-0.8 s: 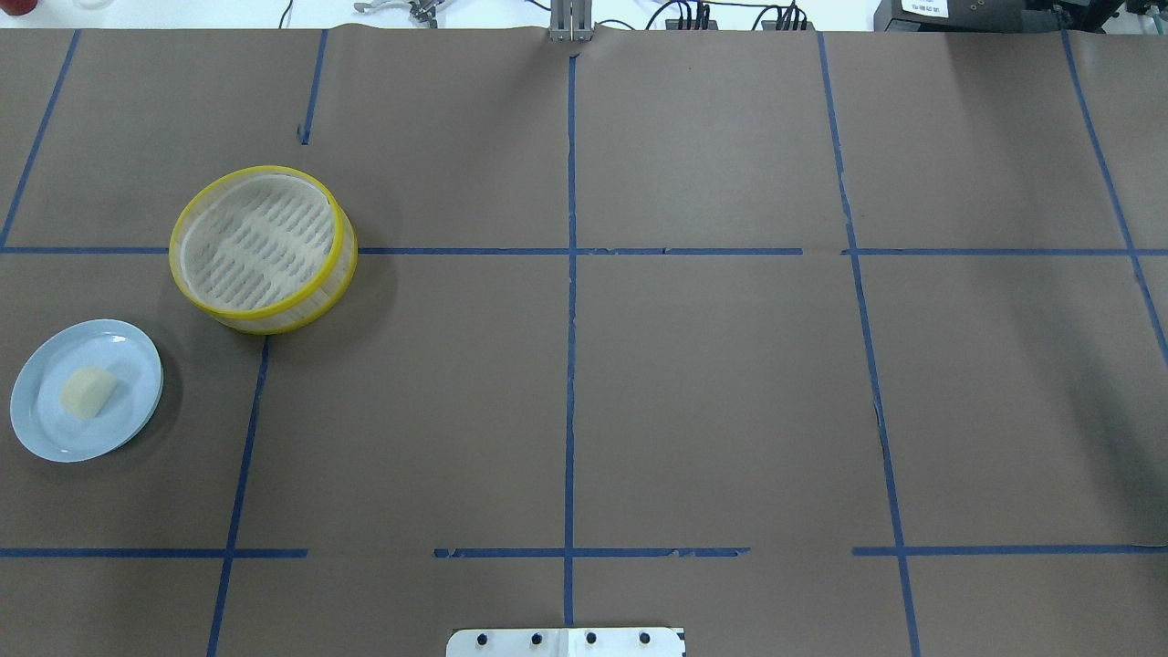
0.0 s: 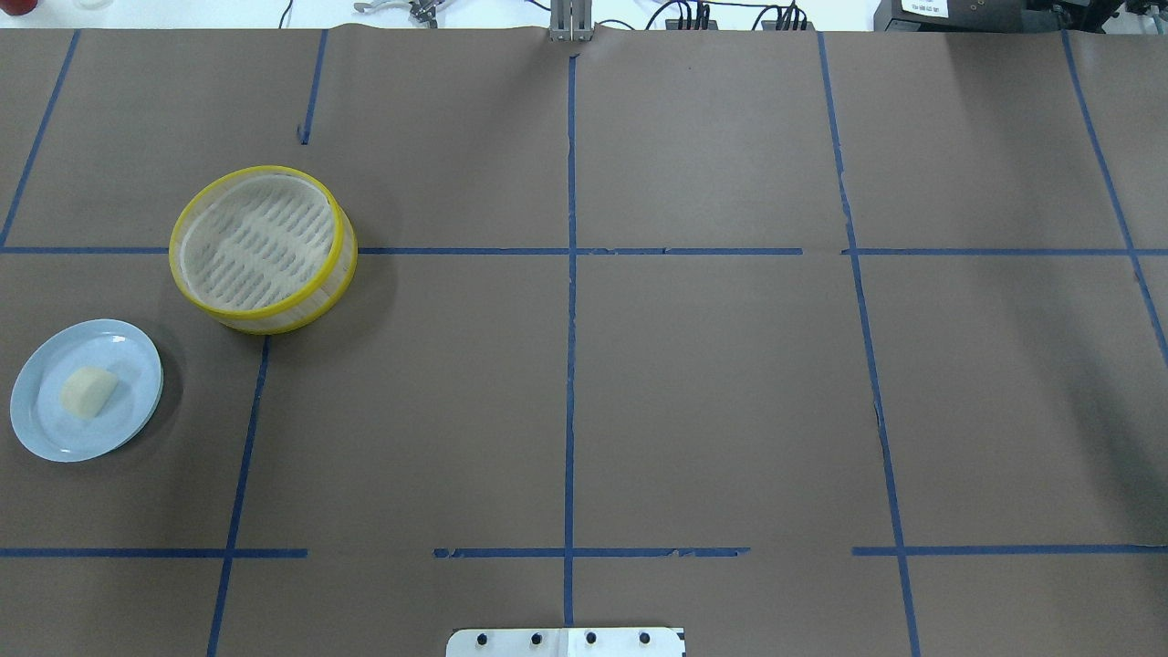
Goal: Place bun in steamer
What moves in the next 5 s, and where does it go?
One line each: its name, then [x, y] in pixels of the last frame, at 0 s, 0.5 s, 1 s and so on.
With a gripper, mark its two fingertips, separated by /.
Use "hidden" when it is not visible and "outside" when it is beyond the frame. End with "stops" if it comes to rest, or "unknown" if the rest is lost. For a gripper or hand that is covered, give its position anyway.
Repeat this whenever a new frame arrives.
robot's left gripper: outside outside outside outside/[45, 375] [43, 379]/[112, 377] [52, 380]/[120, 378] [59, 395]/[127, 396] [56, 399]/[121, 400] [67, 399]/[114, 400] [77, 399]/[109, 400] [82, 396]/[102, 396]

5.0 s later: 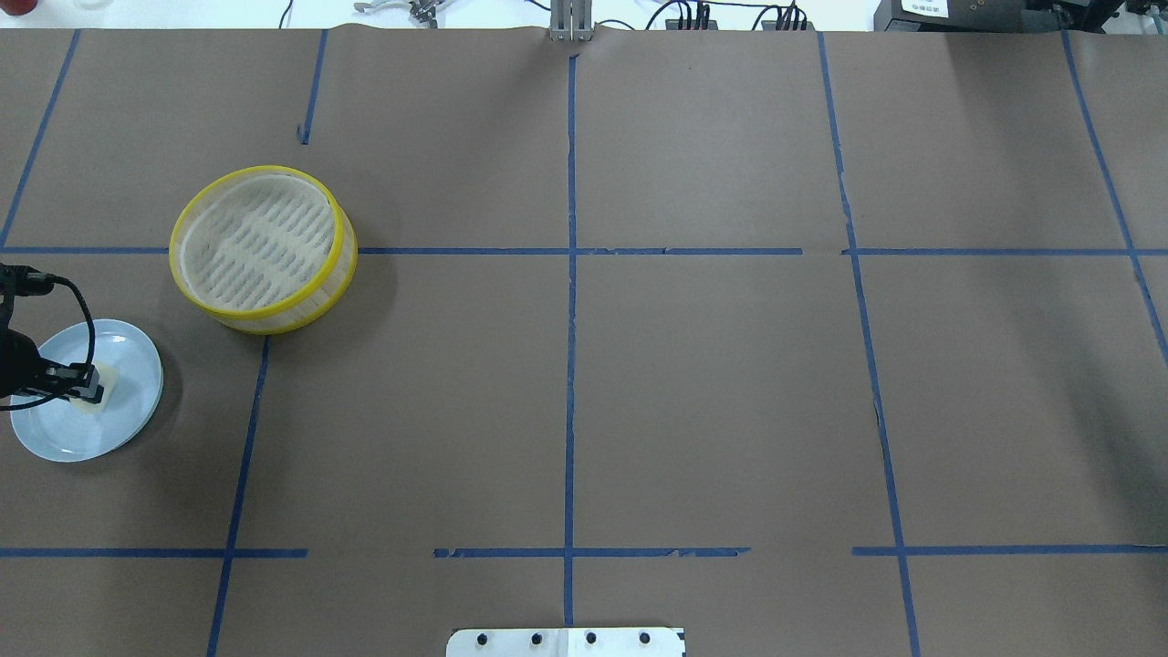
white bun: [89, 387] [63, 373] [59, 301] [61, 224] [236, 226] [258, 252] stops
robot's left gripper: [82, 396]/[101, 396] [58, 388]/[73, 388] [17, 298]/[31, 298] [111, 194]/[126, 194] [234, 229]/[247, 229] [253, 255]/[266, 256] [240, 254]/[283, 258] [209, 221]/[279, 227] [15, 121]/[98, 135] outside outside

